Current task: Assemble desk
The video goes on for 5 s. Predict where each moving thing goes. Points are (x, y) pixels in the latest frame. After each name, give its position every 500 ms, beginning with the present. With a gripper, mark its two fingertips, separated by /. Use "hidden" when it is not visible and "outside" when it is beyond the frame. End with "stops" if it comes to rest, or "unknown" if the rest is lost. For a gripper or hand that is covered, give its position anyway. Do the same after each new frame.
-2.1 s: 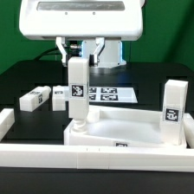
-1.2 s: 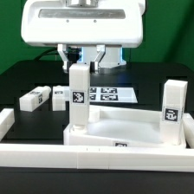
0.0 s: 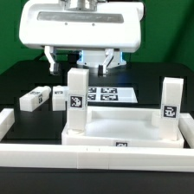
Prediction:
white table leg: (78, 102) (78, 102) (78, 102) (78, 102) (78, 102) (76, 102) (79, 102) (83, 102) (87, 103) (87, 103) (85, 103)
white square tabletop: (122, 128) (122, 128) (122, 128) (122, 128) (122, 128) (122, 128) (126, 128) (130, 127) (133, 128) stops
white table leg: (171, 109) (171, 109) (171, 109) (171, 109) (171, 109) (171, 109) (175, 109) (180, 108) (183, 108) stops
gripper: (59, 73)/(97, 74) (58, 64)/(98, 65) (61, 72)/(99, 70) (59, 78)/(98, 76) (63, 81)/(94, 80) (67, 81)/(85, 80) (69, 80)/(86, 81) (75, 81)/(87, 83) (83, 80)/(88, 84) (84, 79)/(89, 86) (79, 81)/(101, 87)

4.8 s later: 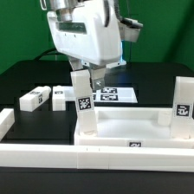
white table leg: (85, 103) (85, 103) (85, 103) (85, 103) (85, 103) (85, 103) (86, 103) (87, 104) (89, 105) (88, 105) (88, 105)
gripper: (81, 80)/(95, 87) (76, 82)/(104, 86) (70, 86)/(107, 84) (64, 88)/(104, 85) (75, 88)/(93, 86) (75, 88)/(93, 87) (74, 87)/(89, 88) (77, 87)/(87, 89) (81, 86)/(86, 90) (79, 85)/(92, 92) (75, 87)/(103, 91)

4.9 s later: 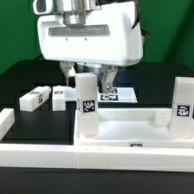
gripper: (75, 87)/(102, 91) (72, 90)/(108, 91) (68, 91)/(108, 90) (76, 91)/(97, 90) (78, 91)/(95, 90) (76, 91)/(94, 91) (79, 90)/(92, 92) (85, 90)/(91, 93) (83, 89)/(96, 95) (76, 90)/(105, 94) (70, 91)/(108, 92)

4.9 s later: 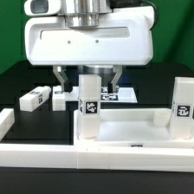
gripper: (71, 91)/(108, 92) (70, 93)/(110, 92) (78, 93)/(101, 92) (80, 93)/(98, 92) (80, 92)/(96, 93) (82, 91)/(93, 94) (84, 91)/(91, 95) (76, 90)/(102, 95) (72, 91)/(108, 94) (70, 93)/(109, 91) (76, 93)/(104, 91)

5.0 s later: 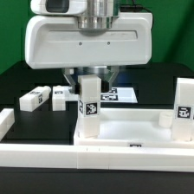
gripper: (76, 93)/(104, 91) (82, 93)/(98, 92) (79, 92)/(96, 93) (83, 91)/(96, 94) (87, 91)/(95, 95) (79, 90)/(104, 96) (73, 91)/(109, 95) (70, 95)/(109, 94) (78, 94)/(99, 92) (78, 94)/(95, 93) (77, 93)/(94, 94)

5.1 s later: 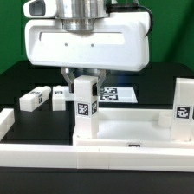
white table leg: (184, 110) (184, 109) (184, 109) (184, 109) (184, 109) (184, 109) (184, 109) (184, 109) (181, 113) (180, 113) (180, 112)
gripper: (78, 93)/(94, 94) (84, 92)/(95, 95) (81, 91)/(98, 97) (75, 92)/(109, 97) (73, 94)/(112, 94) (72, 97)/(108, 93) (76, 97)/(100, 93) (79, 95)/(96, 94) (79, 94)/(96, 95) (75, 93)/(91, 95) (70, 88)/(102, 93)

